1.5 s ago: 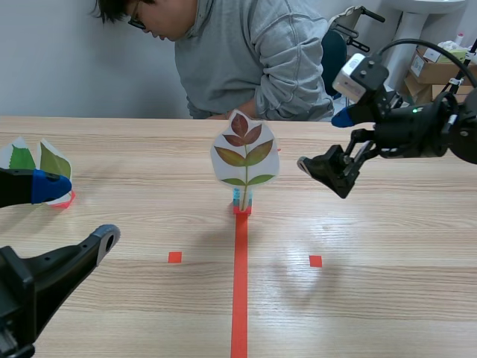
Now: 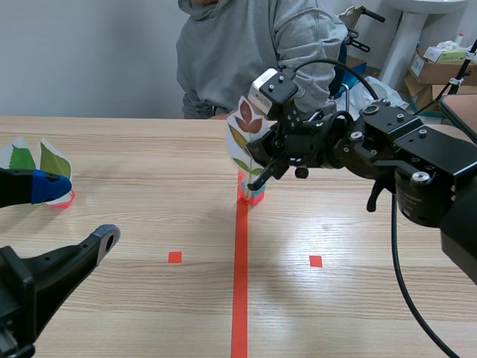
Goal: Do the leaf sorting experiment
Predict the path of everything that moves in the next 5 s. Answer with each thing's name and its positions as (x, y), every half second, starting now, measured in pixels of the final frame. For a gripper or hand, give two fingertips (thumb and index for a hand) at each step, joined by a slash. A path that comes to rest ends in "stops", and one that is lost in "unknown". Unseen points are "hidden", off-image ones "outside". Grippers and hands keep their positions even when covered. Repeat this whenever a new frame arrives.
red-green leaf cutout on blue and red bricks: (250, 148) (272, 135) (294, 123) (424, 119) (462, 149) (467, 163) stops
robot's left gripper: (71, 188)/(111, 223) (71, 188)/(111, 223) (71, 188)/(111, 223) (71, 185)/(111, 220) (71, 184)/(111, 220) (71, 184)/(111, 219) (71, 184)/(111, 219) (71, 184)/(111, 219) (71, 182)/(112, 218) (64, 172)/(107, 198) (48, 158)/(91, 176)
robot's right gripper: (246, 142)/(247, 141) (246, 142)/(247, 141) (290, 118)/(290, 118) (428, 109)/(428, 109) (476, 130)/outside outside (461, 132)/outside (470, 105)/outside (451, 110)/outside (405, 156)/(463, 118) (372, 252)/(424, 204)

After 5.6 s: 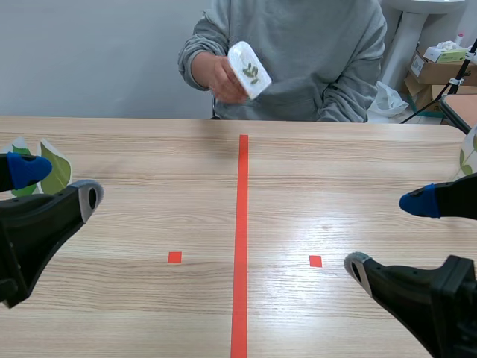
white card with small compound leaf: (249, 70) (240, 198) (245, 225) stops
hand on the left: (240, 78)/(245, 91) (250, 198)/(230, 204) (258, 207)/(241, 210) (271, 173)/(249, 162) outside outside outside (291, 107)/(290, 116) (262, 100)/(264, 109) outside outside
robot's left gripper: (51, 167)/(93, 184) (58, 170)/(99, 193) (61, 167)/(102, 193) (61, 164)/(102, 190) (61, 164)/(102, 190) (61, 164)/(102, 190) (61, 164)/(102, 190) (61, 164)/(102, 190) (60, 163)/(102, 188) stops
robot's right gripper: (341, 254)/(394, 200) (338, 242)/(391, 190) (337, 234)/(391, 183) (337, 234)/(391, 183) (337, 234)/(391, 183) (337, 234)/(391, 183) (337, 235)/(391, 184) (346, 225)/(398, 174) (322, 227)/(360, 189) (273, 217)/(305, 178) (230, 225)/(264, 188)

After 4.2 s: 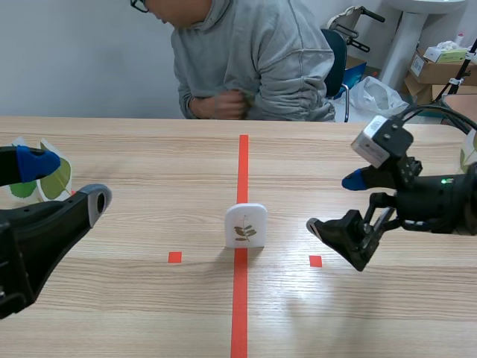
white card with small compound leaf: (246, 225) (247, 224) (248, 223) (250, 222) (252, 225) (261, 219) (353, 215) hidden hidden hidden hidden
robot's right gripper: (307, 220)/(342, 182) (252, 216)/(285, 177) (221, 231)/(256, 194) (226, 218)/(243, 201) (233, 211)/(236, 208) (245, 203)/(248, 201) (337, 190)/(339, 189) (474, 199)/outside outside outside (473, 205)/outside

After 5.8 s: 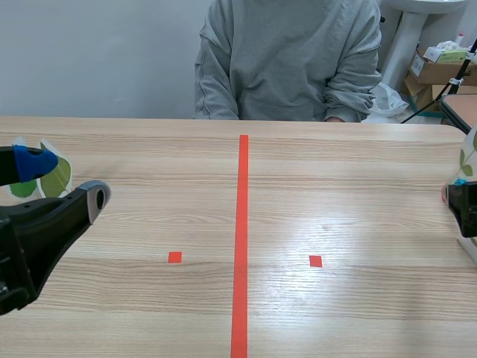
maple leaf card on green brick: hidden hidden hidden (238, 91) (241, 143) (244, 209) (245, 207) stops
hand on the left: outside outside outside (230, 87)/(240, 95) (231, 135)/(238, 151) (233, 195)/(236, 221) (229, 167)/(232, 186) (226, 139)/(229, 152) (224, 116)/(227, 125) outside outside
robot's right gripper: (450, 183)/outside (403, 177)/(466, 148) (371, 177)/(427, 143) (333, 203)/(380, 165) stops

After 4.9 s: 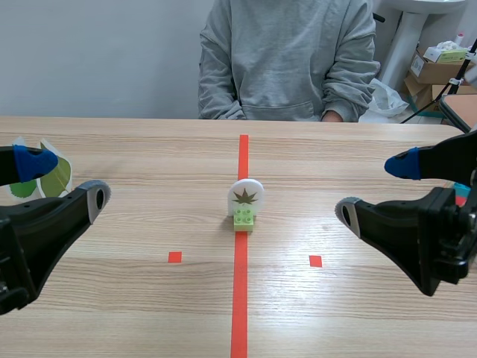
maple leaf card on green brick: (245, 204) (245, 204) (245, 204) (245, 204) (245, 204) (245, 204) (245, 204) (244, 202) (236, 198) (191, 186) (121, 181)
fern leaf card on yellow brick: hidden hidden hidden (286, 77) (297, 4) hidden (297, 1) hidden hidden (192, 35) hidden
hand on the left: outside outside outside outside (318, 39)/(318, 47) (322, 1)/(325, 10) (289, 3)/(293, 14) outside outside (184, 43)/(189, 34) outside
hand on the right: outside outside outside (306, 72)/(296, 77) (306, 0)/(296, 4) outside (292, 2)/(288, 0) (242, 0)/(233, 0) (213, 11)/(203, 15) (250, 57)/(235, 74) outside
robot's left gripper: (58, 162)/(101, 184) (64, 144)/(105, 167) (99, 179)/(126, 202) (158, 194)/(181, 216) (216, 180)/(239, 200) (228, 179)/(251, 200) (231, 179)/(252, 198) (247, 187)/(248, 188) (249, 185)/(249, 185) (188, 167)/(188, 168) (116, 168)/(117, 168)

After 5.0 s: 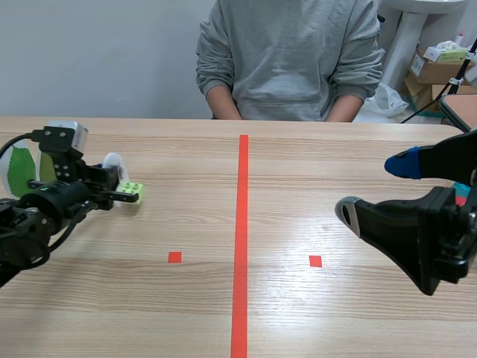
maple leaf card on green brick: (121, 181) (74, 181) (60, 189) (60, 194) stops
fern leaf card on yellow brick: hidden hidden hidden hidden hidden hidden hidden (260, 108) (249, 109) (247, 153) (244, 188)
hand on the left: outside outside outside outside outside outside outside (254, 104)/(259, 119) (249, 120)/(254, 131) (254, 168)/(262, 190) (258, 207)/(268, 236)
robot's left gripper: (116, 168)/(117, 168) (56, 168)/(56, 168) (48, 177)/(61, 178) (40, 179)/(69, 181) (31, 140)/(64, 147) (29, 103)/(64, 115) (69, 135)/(100, 151) (78, 165)/(114, 188) (63, 165)/(119, 203) stops

